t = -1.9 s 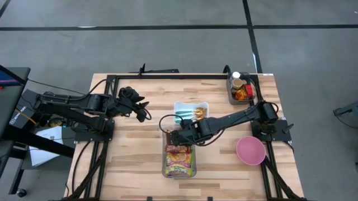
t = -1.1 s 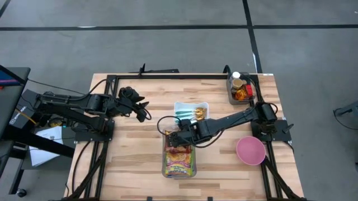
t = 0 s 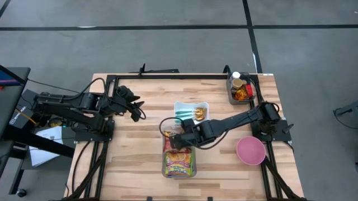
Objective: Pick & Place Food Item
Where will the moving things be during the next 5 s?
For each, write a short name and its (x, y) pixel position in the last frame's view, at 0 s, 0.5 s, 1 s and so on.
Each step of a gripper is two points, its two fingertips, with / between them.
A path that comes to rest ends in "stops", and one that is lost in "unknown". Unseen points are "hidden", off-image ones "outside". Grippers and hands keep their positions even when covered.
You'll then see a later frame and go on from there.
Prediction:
robot's left gripper: (140, 97)/(144, 101) (141, 97)/(144, 101) (141, 97)/(144, 101) (142, 105)/(145, 110) (133, 98)/(136, 102) (137, 100)/(139, 103) (148, 109)/(148, 109) (143, 118)/(143, 118) (142, 121)/(142, 121) stops
robot's right gripper: (178, 140)/(184, 138) (177, 144)/(183, 142) (179, 140)/(185, 139) (200, 132)/(205, 131) (231, 128)/(235, 127) (228, 130)/(228, 130) (228, 129)/(228, 129) (226, 125)/(226, 125) (225, 120)/(225, 120) (220, 121)/(220, 121) (220, 119)/(220, 119)

